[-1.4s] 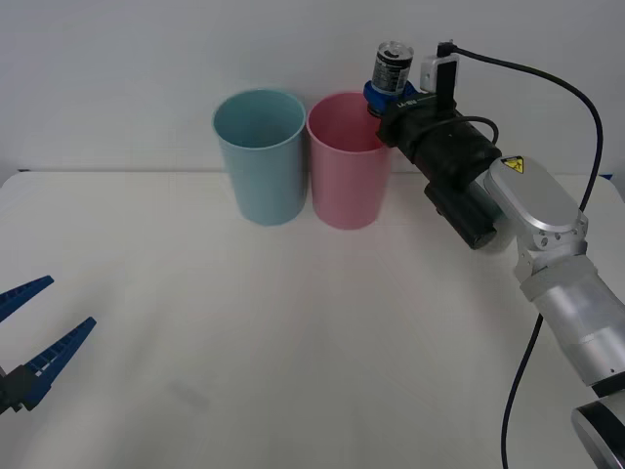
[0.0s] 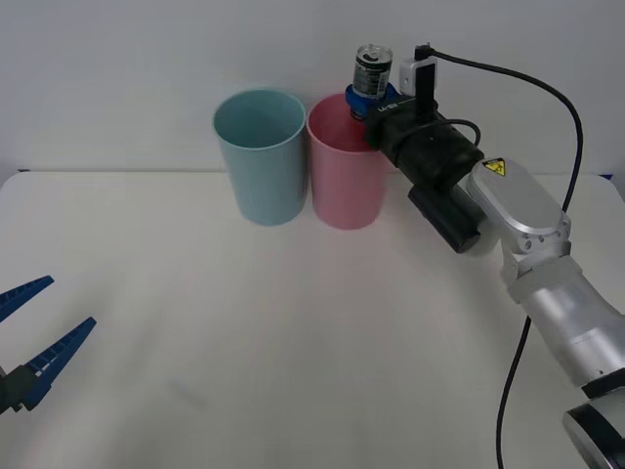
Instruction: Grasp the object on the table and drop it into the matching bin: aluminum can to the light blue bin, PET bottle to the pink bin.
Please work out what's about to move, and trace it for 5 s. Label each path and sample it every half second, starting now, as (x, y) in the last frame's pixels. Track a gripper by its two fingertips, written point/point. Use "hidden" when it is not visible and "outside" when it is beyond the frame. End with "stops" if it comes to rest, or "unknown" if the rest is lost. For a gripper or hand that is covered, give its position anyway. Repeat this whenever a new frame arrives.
black and silver aluminum can: (370, 83) (338, 78) (294, 70) (265, 64) (262, 61) hidden hidden hidden (272, 162) stops
right gripper: (348, 89)/(381, 80) (315, 83)/(349, 76) (271, 76)/(306, 70) (245, 71)/(279, 65) (243, 67)/(276, 61) (233, 69)/(281, 60) (220, 74)/(290, 61) (219, 84)/(297, 68) (299, 141)/(360, 104) (403, 220)/(456, 167) (487, 261)/(538, 201)

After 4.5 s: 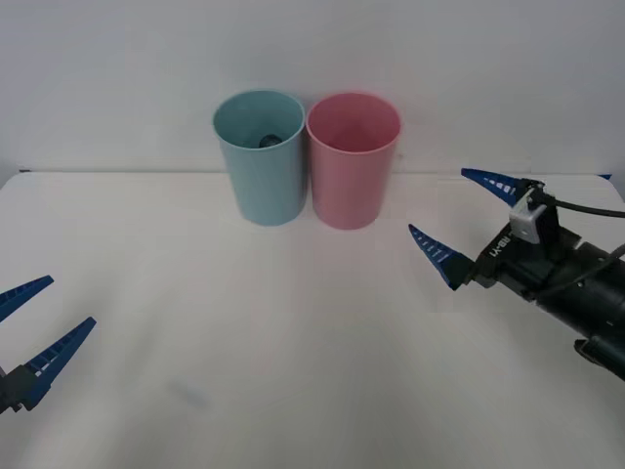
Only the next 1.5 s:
right gripper: (410, 226)/(462, 171) (491, 262)/(541, 203) (543, 280)/(588, 221) (562, 284)/(604, 232)

